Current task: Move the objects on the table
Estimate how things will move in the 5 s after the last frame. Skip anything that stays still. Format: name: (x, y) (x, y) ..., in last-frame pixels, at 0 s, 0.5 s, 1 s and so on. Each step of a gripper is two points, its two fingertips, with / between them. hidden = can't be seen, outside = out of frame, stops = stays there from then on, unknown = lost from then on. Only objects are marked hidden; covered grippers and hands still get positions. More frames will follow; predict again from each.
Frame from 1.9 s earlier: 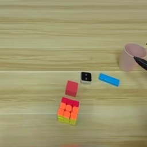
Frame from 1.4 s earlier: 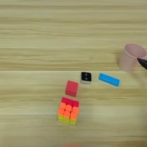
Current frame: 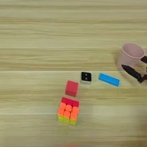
pink plastic cup: (130, 57) (124, 56) (120, 56) (120, 48) (116, 53) (111, 68) (107, 79) (104, 86) (101, 92) (101, 92) (103, 89)
black robot gripper: (122, 65)/(134, 55) (114, 63)/(126, 53) (108, 61)/(120, 51) (106, 54)/(119, 44) (102, 64)/(112, 49) (98, 82)/(105, 63) (96, 93)/(101, 73) (95, 101)/(99, 80) (93, 106)/(97, 85) (93, 107)/(97, 83) (101, 105)/(104, 79)

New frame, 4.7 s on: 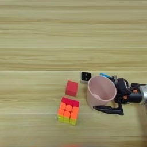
pink plastic cup: (101, 92) (104, 88) stops
blue rectangular block: (109, 80) hidden hidden hidden (109, 80) (109, 80) (109, 80) (109, 80) (110, 80) hidden (112, 73)
black robot gripper: (93, 107)/(97, 82) (105, 103)/(107, 78) (107, 98)/(111, 76) (110, 94)/(114, 74) (111, 90)/(115, 73) (110, 87)/(114, 74) (110, 85)/(112, 75) (109, 83)/(111, 75) (110, 83)/(112, 76) (111, 85)/(113, 78) (111, 78)/(113, 70)

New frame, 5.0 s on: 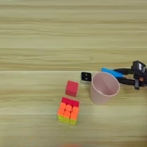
blue rectangular block: (112, 73) (114, 66) (117, 71) (116, 87) (118, 106) (119, 114) (117, 118) (113, 119) (111, 118) stops
black robot gripper: (111, 78)/(113, 70) (113, 71)/(115, 62) (116, 78)/(117, 67) (116, 93)/(115, 82) (120, 112)/(116, 100) (122, 119)/(117, 108) (119, 123)/(114, 113) (115, 124)/(111, 114) (113, 123)/(108, 112) (114, 126)/(107, 109) (116, 129)/(106, 105)

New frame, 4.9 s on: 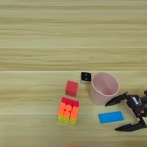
pink plastic cup: (104, 88) (104, 88) (104, 88) (104, 88) (104, 88) (104, 88) (104, 88) (105, 84) (106, 80) (112, 73) (117, 67)
black robot gripper: (115, 130)/(105, 106) (118, 125)/(110, 100) (122, 120)/(114, 95) (119, 115)/(113, 89) (112, 109)/(109, 83) (105, 104)/(105, 77) (99, 103)/(101, 76) (99, 98)/(101, 74) (100, 92)/(103, 71) (104, 84)/(108, 65) (108, 75)/(113, 59)

